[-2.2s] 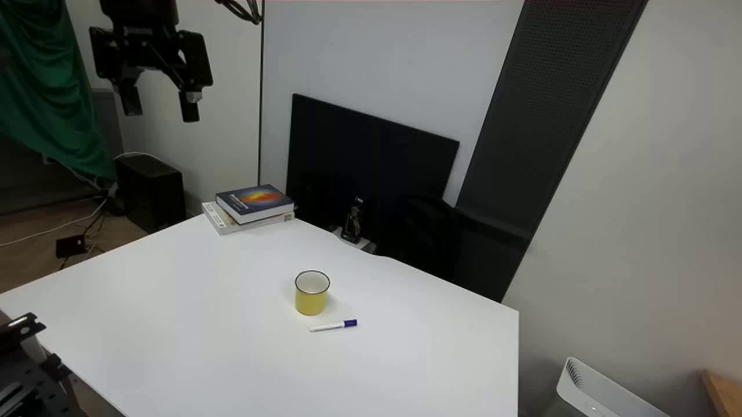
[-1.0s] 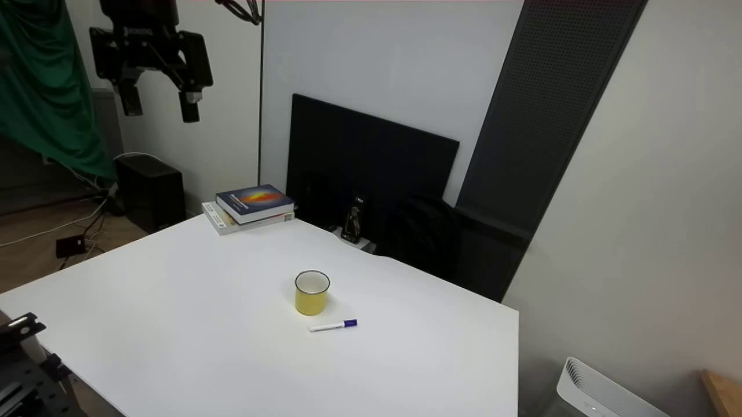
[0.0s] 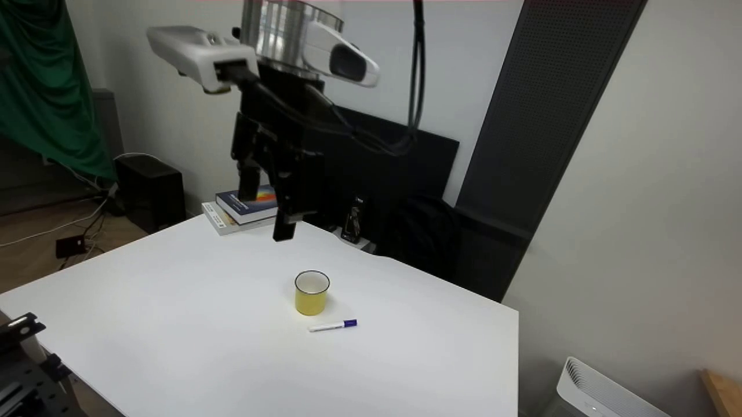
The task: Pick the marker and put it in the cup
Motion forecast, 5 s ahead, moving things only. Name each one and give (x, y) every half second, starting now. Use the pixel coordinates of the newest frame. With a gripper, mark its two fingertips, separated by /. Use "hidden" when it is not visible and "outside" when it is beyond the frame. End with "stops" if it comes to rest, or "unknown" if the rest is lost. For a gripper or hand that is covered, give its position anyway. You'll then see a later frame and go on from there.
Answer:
gripper: (287, 236)/(254, 201) (364, 335)/(344, 280) (413, 341)/(404, 294) (414, 284)/(408, 251) (410, 255)/(404, 228) (396, 258)/(390, 235) (379, 270)/(373, 248) (377, 269)/(372, 248) (378, 275)/(373, 253) (367, 328)/(363, 303) (363, 347)/(358, 322)

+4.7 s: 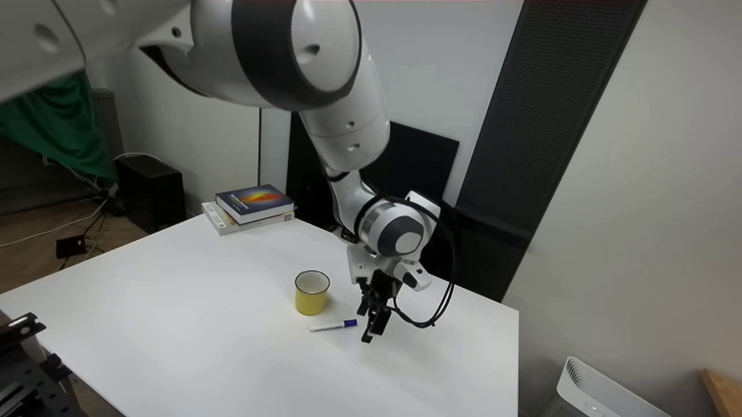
white marker with blue cap: (333, 326) (333, 326) (341, 329) (341, 330) (341, 330) (341, 330) (341, 330) (344, 333) (347, 335) (350, 325) (353, 301)
gripper: (366, 340)/(361, 315) (360, 345)/(355, 321) (355, 332)/(349, 311) (356, 332)/(347, 310) (360, 334)/(344, 315) (359, 329)/(337, 312) (360, 328)/(335, 312) (358, 326)/(340, 315) (358, 329)/(352, 325) (369, 329)/(364, 324) (371, 303)/(367, 299)

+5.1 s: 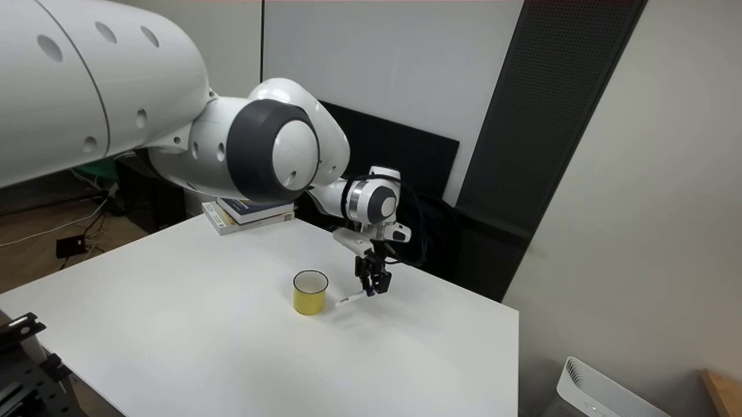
white marker with blue cap: (354, 298) (349, 281) (344, 265) (340, 249) (337, 251) (333, 259) (327, 265) (321, 270) (318, 277) (315, 286) (313, 290)
gripper: (371, 299)/(367, 295) (370, 270)/(366, 267) (362, 247)/(358, 244) (356, 244)/(352, 240) (354, 244)/(351, 241) (351, 249)/(347, 246) (346, 259)/(342, 255) (339, 262)/(336, 258) (338, 266)/(335, 261) (333, 275)/(329, 270) (331, 283)/(328, 277)

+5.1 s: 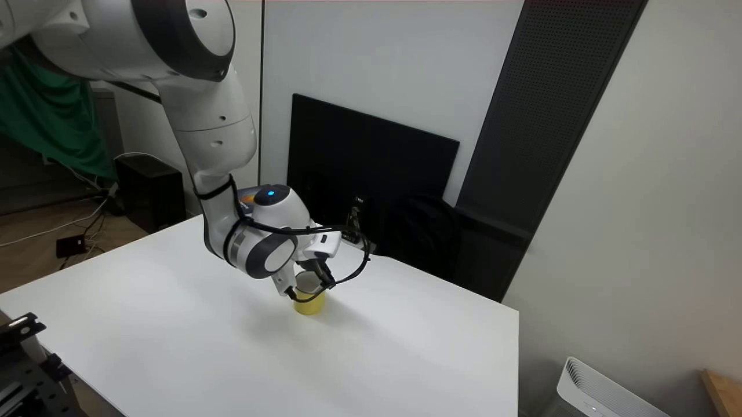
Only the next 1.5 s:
gripper: (332, 284)/(328, 278) (338, 291)/(327, 274) (340, 277)/(326, 258) (331, 273)/(310, 257)

